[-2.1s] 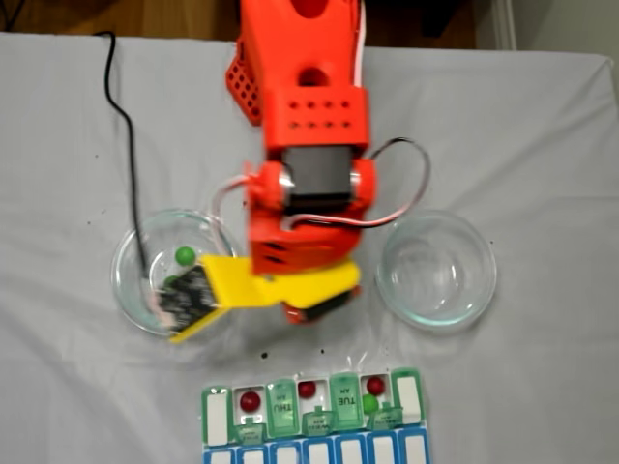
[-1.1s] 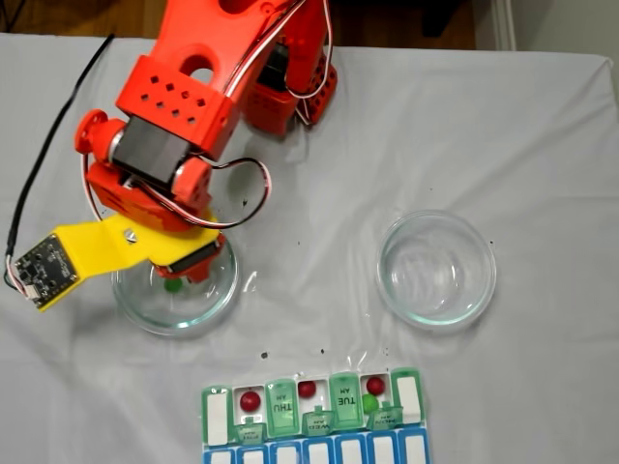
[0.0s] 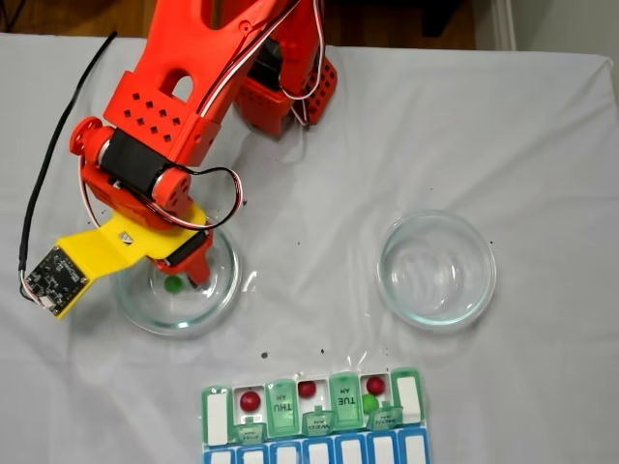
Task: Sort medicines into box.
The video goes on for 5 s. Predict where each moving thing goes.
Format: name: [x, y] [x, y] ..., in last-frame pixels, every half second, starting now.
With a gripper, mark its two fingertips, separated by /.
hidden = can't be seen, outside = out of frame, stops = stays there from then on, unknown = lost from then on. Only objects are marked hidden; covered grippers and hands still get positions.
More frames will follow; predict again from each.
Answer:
green pill: hidden hidden hidden hidden [264, 363] [275, 372] [294, 386] [313, 400] [309, 408] stops
gripper: [170, 244]/[195, 270] [174, 244]/[197, 268] [190, 239]/[211, 261] [195, 243]/[203, 251] [218, 325]/[224, 335] [306, 376]/[311, 386] [310, 387]/[316, 397] [310, 395]/[320, 413] [272, 347]/[273, 349] [180, 272]/[190, 288] [167, 258]/[185, 280]

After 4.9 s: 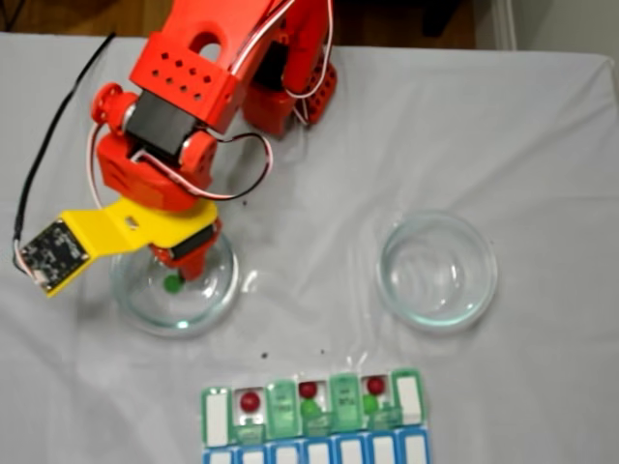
green pill: [173, 284] [173, 284] [173, 284] hidden hidden hidden hidden hidden [159, 293] hidden hidden
gripper: [171, 255]/[188, 277] [161, 264]/[178, 282] [169, 275]/[189, 298] [169, 279]/[192, 304] [175, 282]/[197, 306] [175, 290]/[193, 308] [179, 289]/[196, 306] [181, 288]/[188, 295] [179, 289]/[186, 296] [196, 354]/[201, 365] [239, 410]/[241, 421]

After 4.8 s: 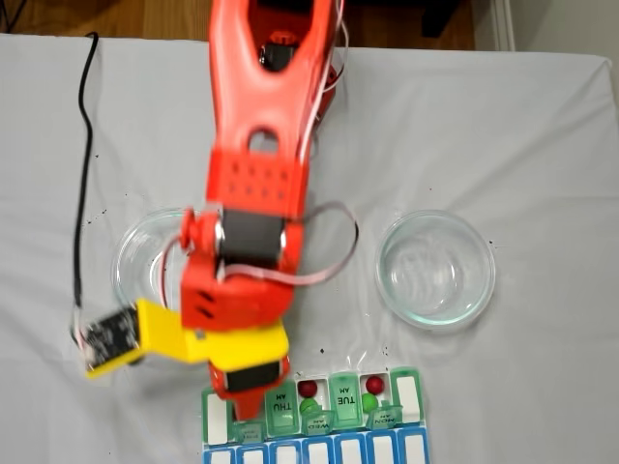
gripper: [238, 399]/[240, 411] [238, 417]/[240, 429] [202, 416]/[202, 428] [240, 383]/[242, 395] [249, 389]/[251, 400] [248, 396]/[250, 407] [248, 408]/[250, 425] [247, 409]/[250, 424] [347, 421]/[347, 421] [402, 426]/[402, 426] [393, 422]/[393, 422]

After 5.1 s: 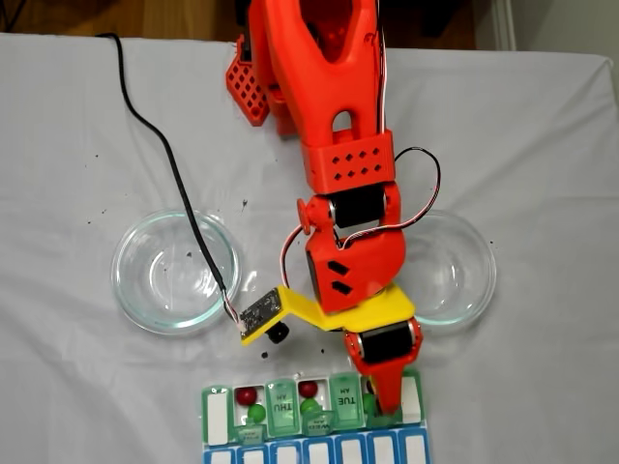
green MON lid: [384, 412] [381, 406] [377, 399] stops
green WED lid: [318, 422] [318, 422] [318, 422] [318, 422] [318, 422] [317, 418] [316, 412] [315, 406] [315, 407] stops
gripper: [386, 410]/[386, 410] [369, 378]/[369, 378] [366, 373]/[366, 373] [374, 349]/[374, 349] [361, 379]/[361, 379] [307, 425]/[307, 425] [297, 404]/[297, 404] [313, 380]/[313, 380] [305, 390]/[305, 390] [321, 370]/[321, 370] [303, 409]/[303, 409]

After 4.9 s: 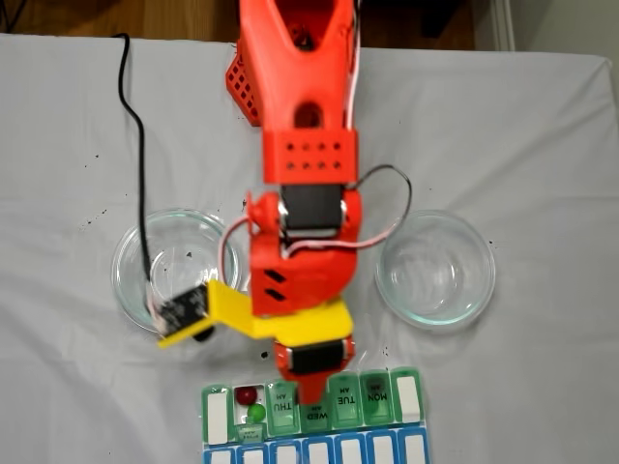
green FRI lid: [251, 433] [251, 433] [251, 433] [251, 433] [251, 433] [251, 433] [251, 433] [250, 426] [250, 416] [250, 412] [250, 411]
gripper: [306, 397]/[306, 397] [327, 410]/[327, 410] [308, 411]/[308, 411] [308, 391]/[308, 391] [316, 369]/[316, 369] [306, 392]/[306, 392] [230, 434]/[230, 434] [244, 446]/[244, 446] [255, 409]/[255, 409] [263, 400]/[263, 400] [265, 384]/[265, 384]

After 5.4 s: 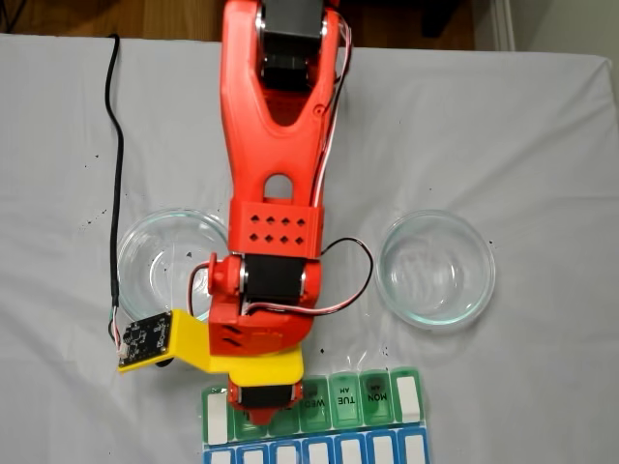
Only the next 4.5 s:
gripper: [260, 377]/[260, 377] [248, 372]/[248, 372] [245, 365]/[245, 365] [245, 372]/[245, 372] [288, 271]/[288, 271] [299, 202]/[300, 203] [294, 202]/[294, 202] stops

